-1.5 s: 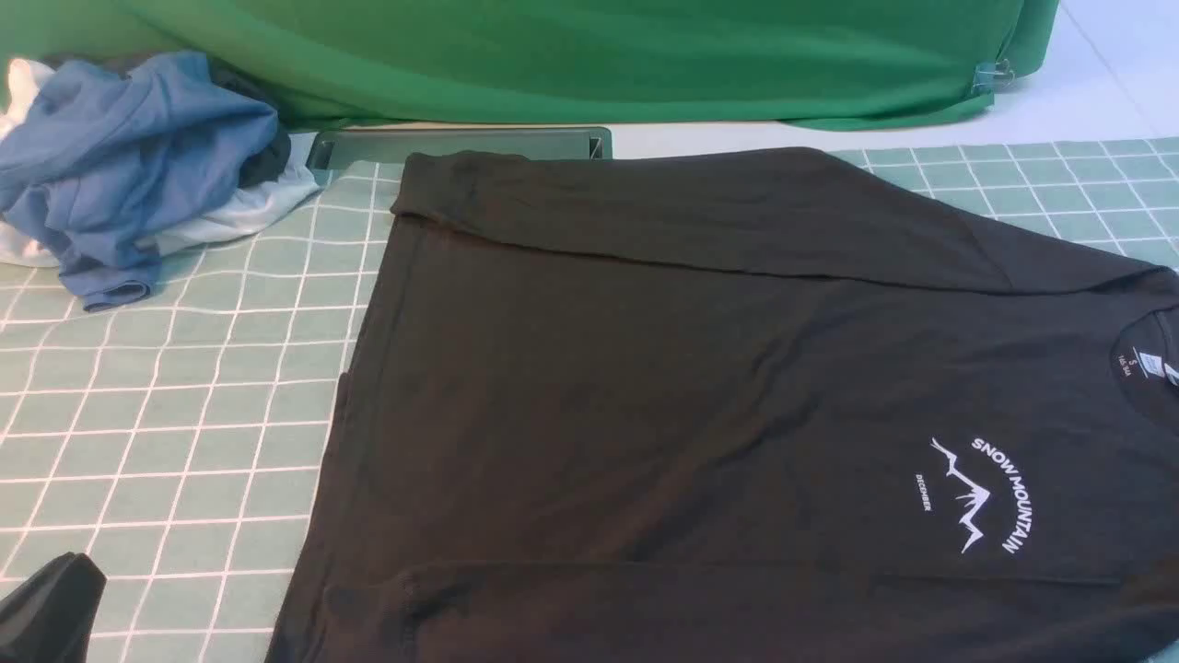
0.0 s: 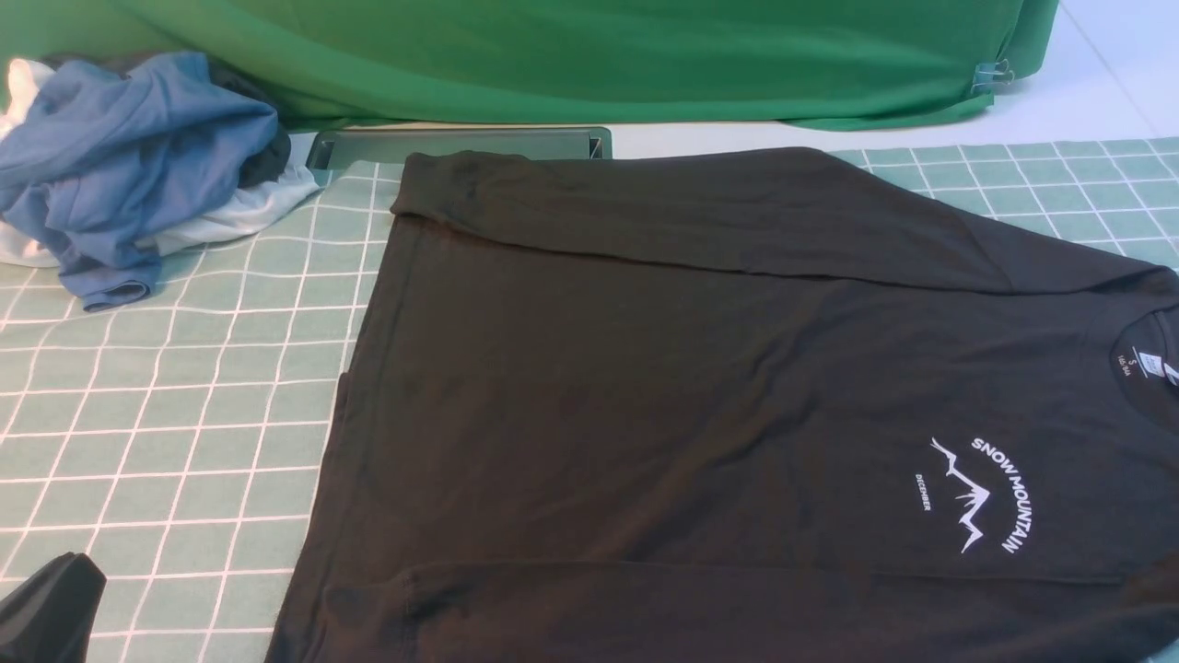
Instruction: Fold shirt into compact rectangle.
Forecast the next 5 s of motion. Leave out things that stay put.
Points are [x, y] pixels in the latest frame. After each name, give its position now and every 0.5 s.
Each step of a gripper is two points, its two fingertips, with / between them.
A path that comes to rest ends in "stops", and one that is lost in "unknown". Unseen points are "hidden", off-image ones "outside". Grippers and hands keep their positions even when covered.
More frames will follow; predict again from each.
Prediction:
black long-sleeve shirt: [733, 433] [733, 433] [733, 433] [733, 433] [733, 433] [733, 433] [733, 433] [733, 433] [733, 433] [733, 433] [711, 416]
robot's left gripper: [72, 577]/[75, 576] [69, 572]/[72, 572] [114, 541]/[113, 539] outside [249, 527]/[251, 525] [393, 660]/[406, 656] [325, 592]/[385, 583] [312, 608]/[380, 601] [355, 624]/[401, 616] [383, 564]/[389, 563] [357, 291]/[362, 289]

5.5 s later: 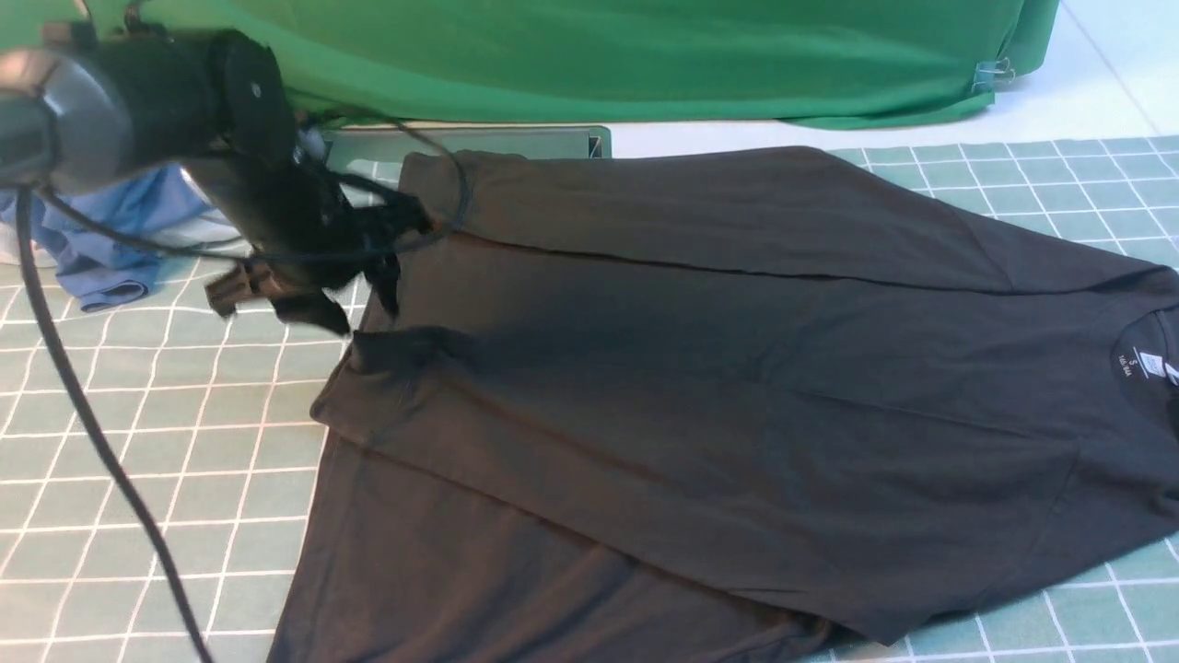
robot's left gripper: [352, 328]/[388, 313] [385, 197]/[427, 159] [435, 230]/[461, 193] [449, 218]/[455, 212] [415, 82]/[418, 79] [337, 282]/[341, 280] [323, 395]/[355, 378] [225, 541]/[309, 506] outside/[329, 648] [310, 654]/[325, 651] [296, 571]/[299, 570]
robot's right gripper: outside outside outside outside outside outside [1177, 351]/outside [1176, 351]/outside [1166, 359]/outside [1144, 375]/[1177, 357] [959, 587]/[1004, 511]

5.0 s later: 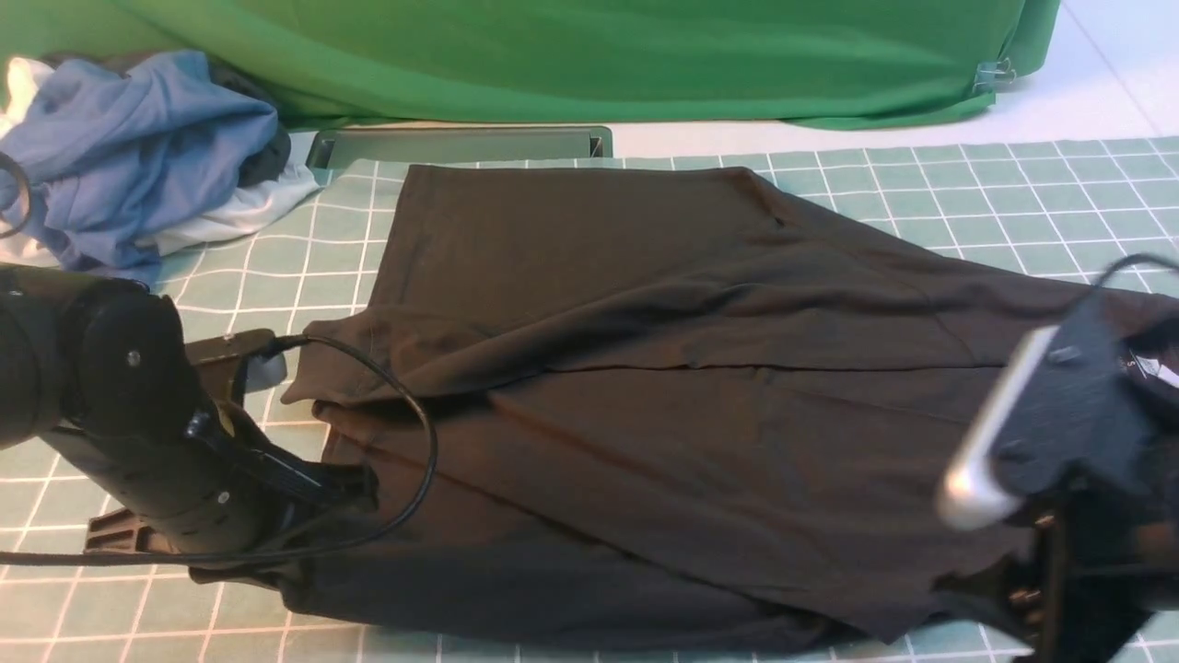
black long-sleeve shirt: [711, 418] [711, 416] [715, 414] [726, 471] [726, 432] [731, 394] [739, 357] [741, 349] stops
robot's left gripper: [296, 571]/[299, 570] [289, 568]/[293, 567] [289, 568]/[293, 567] outside [275, 529]/[279, 527] [373, 285]/[375, 283] [412, 235]/[414, 234] [383, 226]/[402, 215] [356, 185]/[393, 170] [415, 191]/[417, 190] [361, 210]/[362, 209]
robot's right gripper: [959, 587]/[1004, 511] [887, 642]/[914, 553] [879, 604]/[885, 582] outside [970, 598]/[982, 585] [922, 315]/[935, 308] [858, 276]/[870, 269] [839, 264]/[874, 244] [861, 240]/[876, 234] [777, 257]/[780, 255] [925, 183]/[928, 182]

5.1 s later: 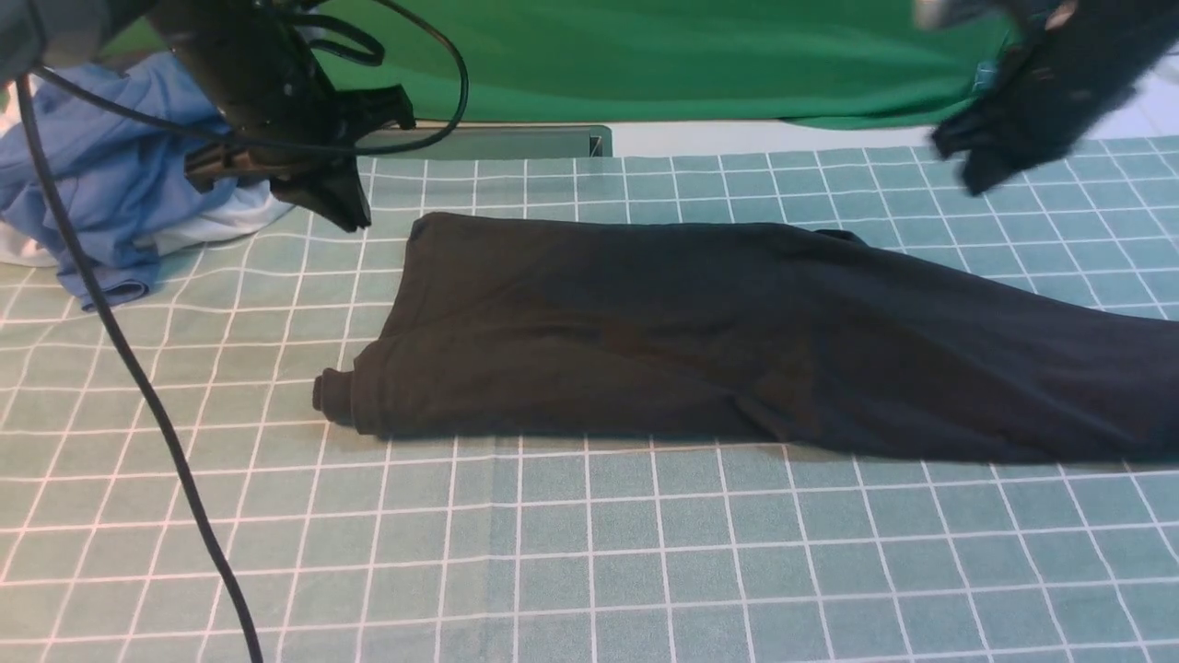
black long-sleeve shirt: [737, 344] [737, 344] [753, 346] [803, 351] [808, 353] [723, 351] [696, 347] stops
robot's left gripper: [358, 218]/[360, 217] [360, 222]/[362, 221] [366, 216]/[368, 216] [373, 220]/[375, 220] [353, 143]/[355, 142] [323, 143]/[325, 142] [355, 146]/[357, 146] [421, 160]/[426, 157] [624, 286]/[628, 284] [487, 324]/[491, 323] [561, 219]/[567, 216]
robot's right gripper: [971, 184]/[975, 183] outside [1166, 409]/outside outside outside [732, 209]/[746, 211] [540, 272]/[590, 274] [768, 249]/[804, 247] [897, 272]/[901, 272] [942, 287]/[946, 286] [943, 285]/[947, 284]

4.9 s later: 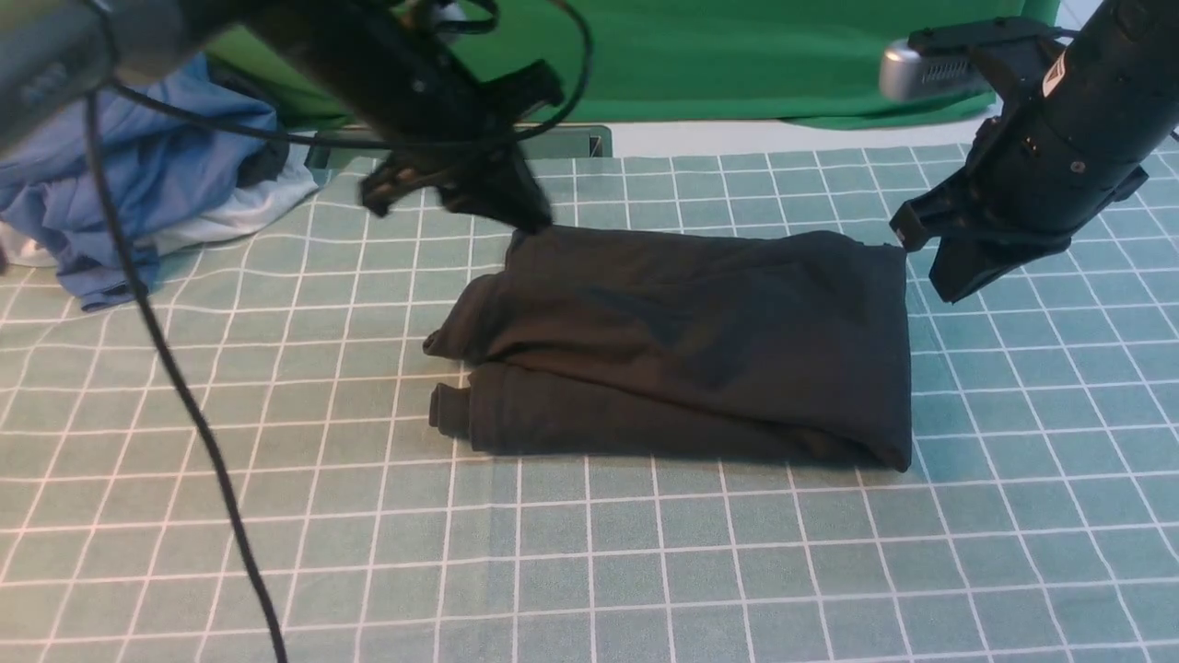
black long-sleeve shirt: [695, 348] [692, 348] [690, 348] [688, 350] [700, 381] [713, 413] [728, 431] stops
robot's left gripper: [539, 219]/[544, 217] [529, 332]/[536, 330] [389, 289]/[402, 285] [430, 408]/[485, 388] [483, 435]/[511, 424] [517, 524]/[522, 523] [533, 546]/[538, 545] [467, 517]/[524, 509] [404, 425]/[483, 420] [437, 408]/[464, 407] [454, 397]/[457, 397]
robot's right gripper: [945, 286]/[949, 286] [944, 306]/[948, 305] [956, 345]/[960, 344] [907, 428]/[965, 420] [874, 452]/[904, 450] [943, 478]/[951, 477] [956, 518]/[981, 513] [951, 485]/[1017, 471] [1077, 293]/[1100, 286] outside outside

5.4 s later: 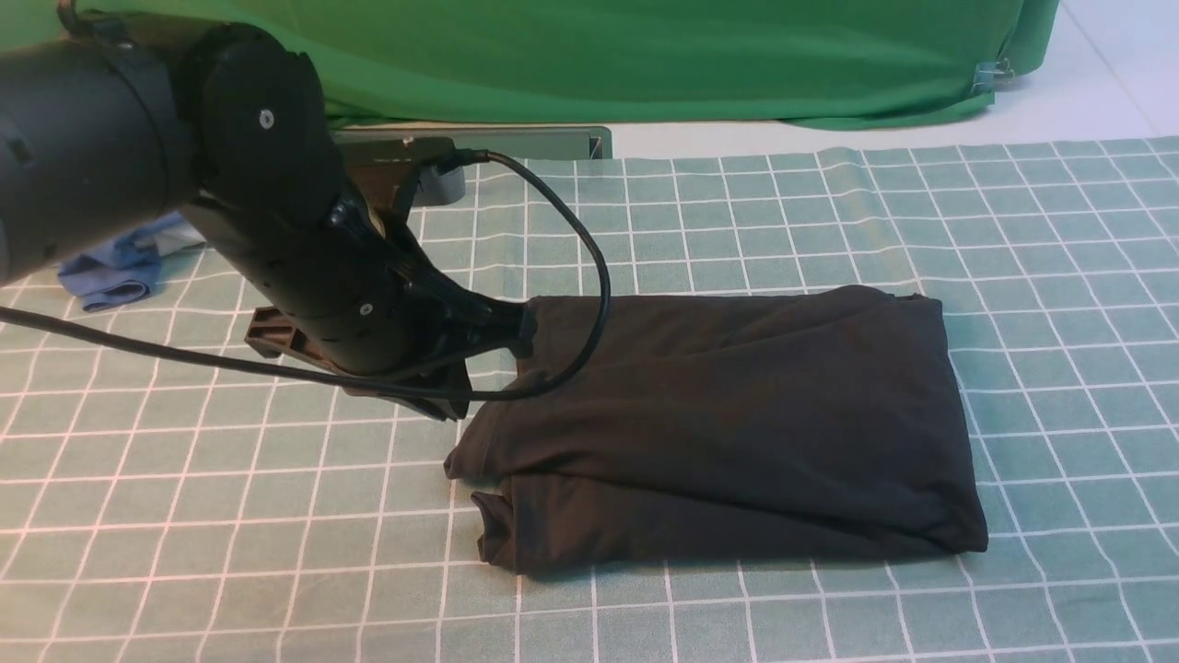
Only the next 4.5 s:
robot's left gripper: [452, 402]/[455, 402] [451, 386]/[454, 386] [460, 395]/[463, 395] [383, 331]/[387, 331] [276, 334]/[279, 334] [272, 469]/[275, 470] [142, 487]/[145, 487] [47, 558]/[50, 557] [65, 579]/[68, 578] [53, 579]/[57, 578]

